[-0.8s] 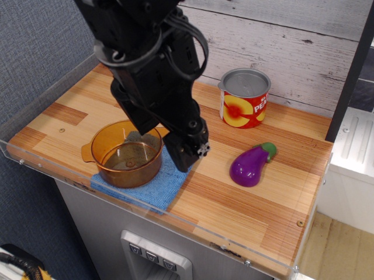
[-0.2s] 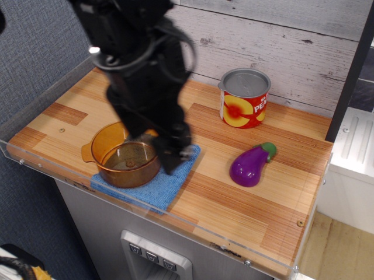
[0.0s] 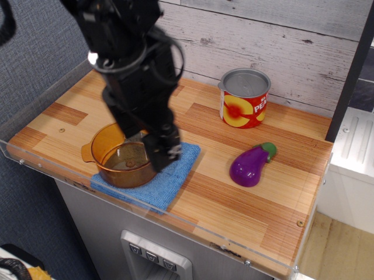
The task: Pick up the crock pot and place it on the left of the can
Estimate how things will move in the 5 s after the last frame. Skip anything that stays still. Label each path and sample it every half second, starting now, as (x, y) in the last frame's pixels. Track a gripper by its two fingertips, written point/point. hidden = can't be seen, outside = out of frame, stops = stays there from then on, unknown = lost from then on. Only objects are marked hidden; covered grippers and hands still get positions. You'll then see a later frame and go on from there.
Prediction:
orange transparent pot: (127, 154) (127, 154) (127, 154) (127, 154) (115, 142) (105, 113) (118, 94) (135, 85) (140, 90) (137, 90) (137, 90)
black robot gripper: (127, 138)/(160, 171) (129, 146)/(152, 177) (130, 162)/(147, 188) (132, 173)/(140, 189) (116, 158)/(124, 172) (106, 124)/(112, 137) (119, 103)/(125, 115) (136, 93)/(142, 103) (143, 97)/(148, 106) (136, 88)/(149, 104) (143, 80)/(168, 100)

